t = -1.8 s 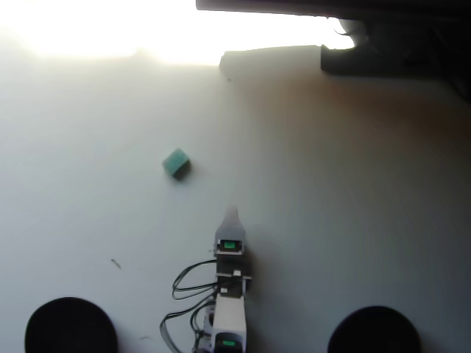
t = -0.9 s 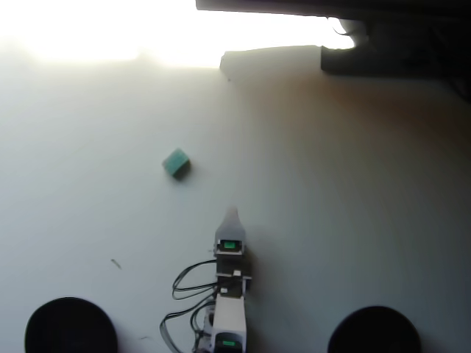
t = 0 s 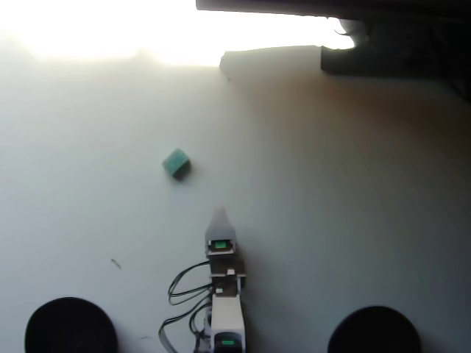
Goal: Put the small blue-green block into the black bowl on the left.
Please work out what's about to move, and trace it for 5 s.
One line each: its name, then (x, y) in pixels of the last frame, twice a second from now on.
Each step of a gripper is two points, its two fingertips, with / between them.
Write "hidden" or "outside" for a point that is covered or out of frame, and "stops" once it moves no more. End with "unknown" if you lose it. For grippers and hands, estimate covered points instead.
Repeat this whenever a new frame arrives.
small blue-green block: (177, 163) (177, 163) (177, 163) (178, 163) (179, 163) (168, 171) (107, 214) (61, 277) (66, 330) hidden hidden
gripper: (220, 202)/(221, 225) (190, 204)/(200, 226) (180, 190)/(193, 212) (168, 168)/(181, 189) (171, 157)/(184, 177) (179, 169)/(183, 175) (123, 199)/(129, 203) (65, 286)/(72, 286) (84, 338)/(91, 336) (67, 352)/(96, 341) (82, 276)/(113, 280)

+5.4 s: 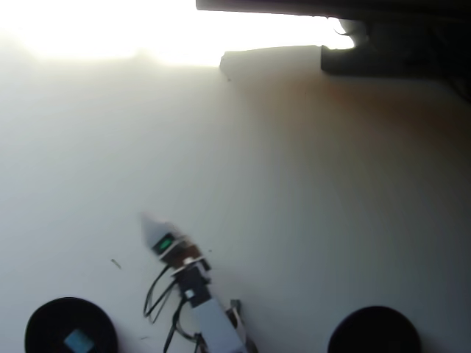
gripper: (150, 210)/(169, 230) (209, 213)/(215, 236) (232, 211)/(231, 234) (229, 202)/(228, 224) stops

